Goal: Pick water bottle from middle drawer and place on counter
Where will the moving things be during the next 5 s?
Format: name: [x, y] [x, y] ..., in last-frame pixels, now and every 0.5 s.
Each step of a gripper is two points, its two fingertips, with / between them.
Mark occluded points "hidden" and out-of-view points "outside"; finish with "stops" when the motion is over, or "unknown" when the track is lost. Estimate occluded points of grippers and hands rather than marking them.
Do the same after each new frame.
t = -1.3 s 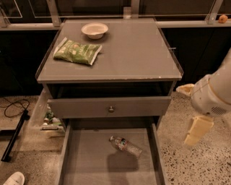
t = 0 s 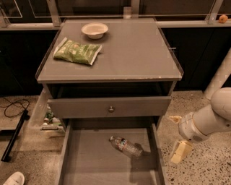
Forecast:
robot gripper with yellow fingers: [169, 118]/[173, 162] [167, 125]/[169, 166] [164, 133]/[162, 172] [162, 135]/[155, 174] [157, 134]/[148, 172] [152, 132]/[142, 169] [147, 130]/[137, 166] [142, 129]/[131, 164] [137, 128]/[125, 161] [136, 130]/[123, 162] [134, 133]/[122, 164]

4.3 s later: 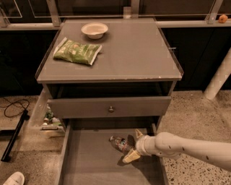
clear plastic water bottle: [127, 147] [127, 147] [127, 147] [126, 147] [126, 147] [127, 146] [127, 146] [131, 143] [136, 134] [143, 119] [153, 100]
robot gripper with yellow fingers: [136, 129]/[123, 161] [134, 132]/[122, 164] [131, 136]/[121, 160] [128, 140]/[122, 155] [126, 142]/[122, 152] [127, 141]/[123, 151] [128, 140]/[125, 151] [133, 137]/[129, 149] [138, 128]/[136, 140] [145, 113]/[144, 127] [155, 92]/[153, 107]

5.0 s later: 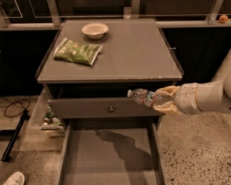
clear plastic water bottle: [153, 100] [151, 91] [150, 81] [141, 63] [135, 50] [133, 42] [136, 41] [139, 46] [139, 49] [138, 52] [138, 53]
robot gripper with yellow fingers: [155, 92]/[153, 107] [154, 83]/[152, 99] [153, 73]/[151, 90] [144, 54]/[144, 71] [138, 41]/[138, 57] [135, 34]/[135, 48] [138, 33]/[137, 46] [141, 38]/[139, 51] [140, 42]/[138, 54] [140, 44]/[138, 56] [140, 45]/[138, 60]

